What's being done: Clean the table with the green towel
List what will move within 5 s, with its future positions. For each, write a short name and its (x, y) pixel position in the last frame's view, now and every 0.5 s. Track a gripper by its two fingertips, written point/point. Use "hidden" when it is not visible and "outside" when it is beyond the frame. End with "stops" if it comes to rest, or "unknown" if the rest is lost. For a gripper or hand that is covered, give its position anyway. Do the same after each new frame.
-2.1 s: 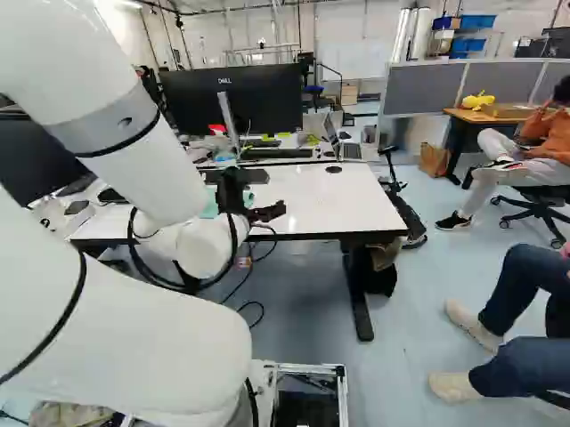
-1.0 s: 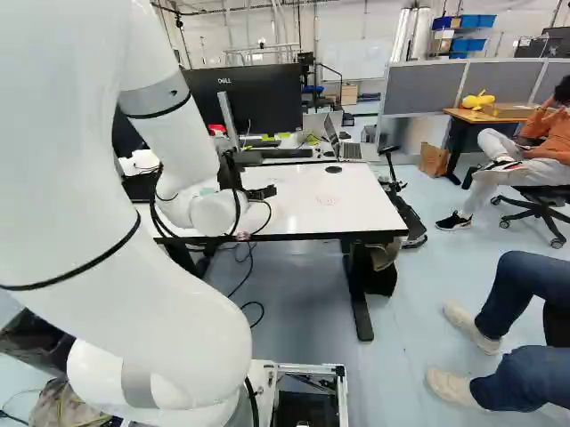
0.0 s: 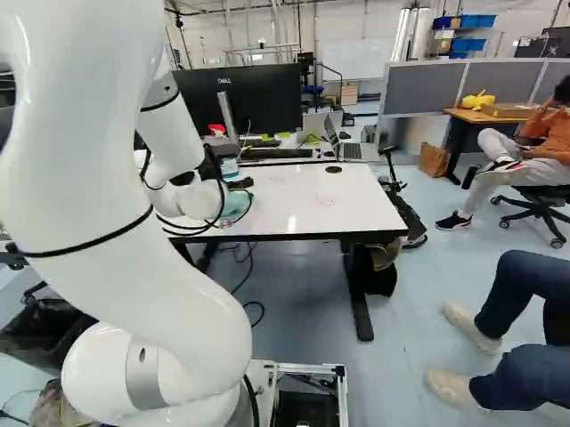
green towel: (222, 204) (222, 204) (222, 204) (222, 204) (223, 204) (224, 204) (226, 204) (231, 199) (241, 190) (253, 181) (263, 173)
robot's right gripper: (215, 187)/(250, 182) (206, 189)/(241, 183) (208, 198)/(243, 192) (213, 199)/(247, 194) (214, 202)/(248, 197) (217, 202)/(245, 198) (230, 201)/(233, 200) (232, 194)/(235, 193) (242, 181)/(245, 180) (253, 168)/(256, 168) (265, 163)/(268, 163)

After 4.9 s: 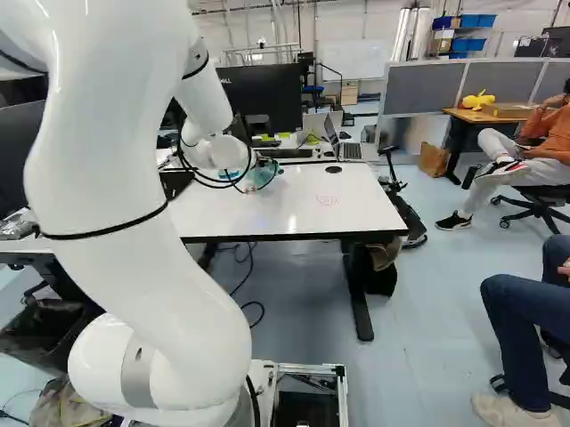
green towel: (262, 174) (270, 169) (272, 168) (274, 173) (275, 176) (275, 178) (275, 178) (273, 177) (274, 175) (280, 177) (277, 179)
robot's right gripper: (262, 164)/(265, 164) (272, 160)/(275, 160) (275, 162)/(277, 162) (277, 166)/(279, 166) (277, 172)/(280, 172) (277, 174)/(280, 174) (277, 177)/(280, 177) (277, 177)/(280, 177) (277, 174)/(279, 174) (285, 175)/(287, 175) (279, 178)/(281, 178)

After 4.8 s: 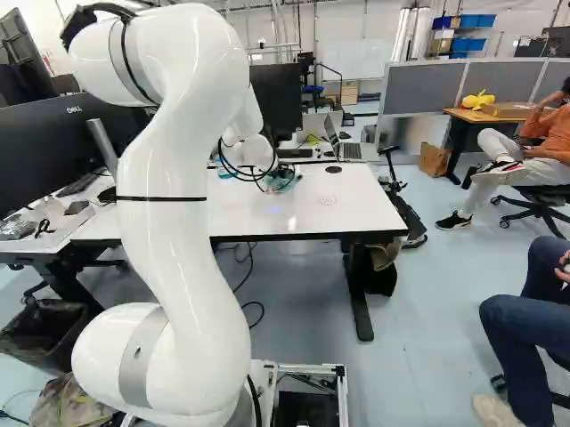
green towel: (280, 180) (273, 178) (268, 176) (275, 175) (280, 176) (273, 178) (268, 176) (267, 177) (266, 177) stops
robot's right gripper: (283, 178)/(285, 178) (272, 178)/(275, 178) (271, 174)/(274, 174) (278, 173)/(280, 172) (283, 175)/(286, 175) (275, 176)/(277, 176) (270, 174)/(272, 174) (269, 170)/(272, 170) (268, 171)/(271, 171) (267, 173)/(270, 173) (265, 176)/(268, 176)

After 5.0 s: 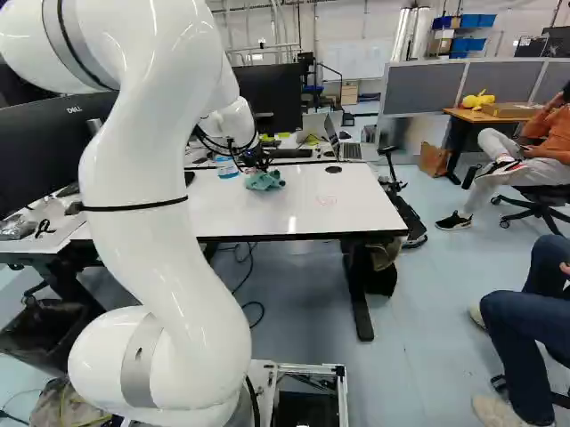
green towel: (264, 181) (261, 183) (266, 182) (279, 178) (291, 174) (302, 181) (313, 187) (321, 191) (324, 192) stops
robot's right gripper: (265, 176)/(268, 176) (262, 180)/(265, 180) (267, 178)/(270, 177) (279, 172)/(282, 172) (293, 168)/(296, 168) (303, 173)/(306, 173) (314, 179)/(317, 179) (327, 183)/(330, 184) (328, 185)/(331, 186) (327, 190)/(330, 190) (327, 192)/(330, 192)

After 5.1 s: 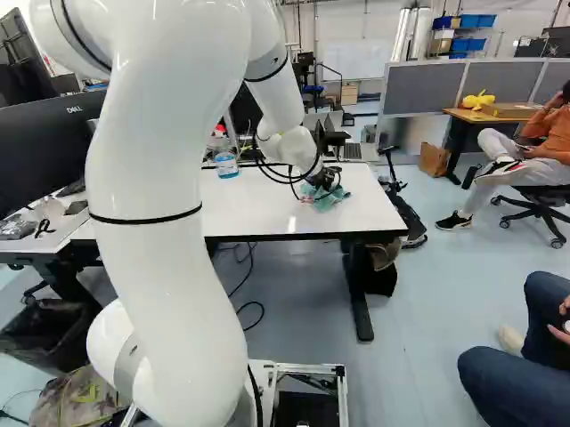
green towel: (325, 195) (325, 195) (332, 197) (333, 203) (325, 205) (317, 200) (318, 197) (327, 198) (328, 204) (320, 205) (316, 200)
robot's right gripper: (327, 192)/(330, 192) (327, 192)/(330, 192) (336, 194)/(339, 194) (336, 200)/(339, 201) (324, 203)/(327, 204) (316, 198)/(319, 198) (320, 193)/(323, 193) (332, 195)/(335, 196) (333, 202)/(336, 202) (321, 203)/(324, 204) (316, 197)/(319, 197)

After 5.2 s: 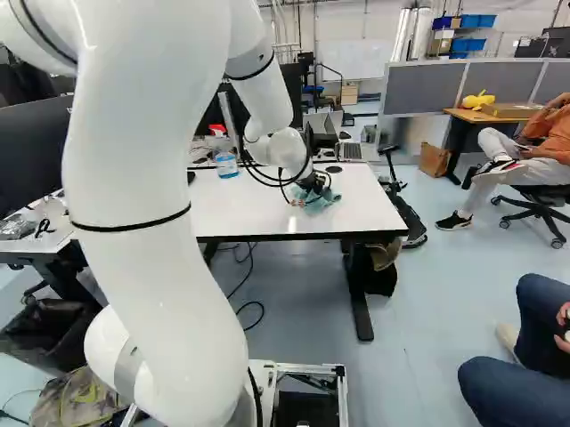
green towel: (316, 197) (317, 197) (318, 196) (318, 196) (315, 196) (312, 196) (308, 195) (303, 194) (294, 189) (283, 184) (273, 181)
robot's right gripper: (318, 195)/(321, 195) (322, 194)/(325, 194) (321, 190)/(324, 191) (320, 188)/(323, 189) (318, 188)/(321, 188) (314, 189)/(318, 190) (308, 190)/(312, 190) (306, 187)/(309, 187) (296, 182)/(300, 182) (284, 177)/(288, 178) (272, 175)/(275, 175)

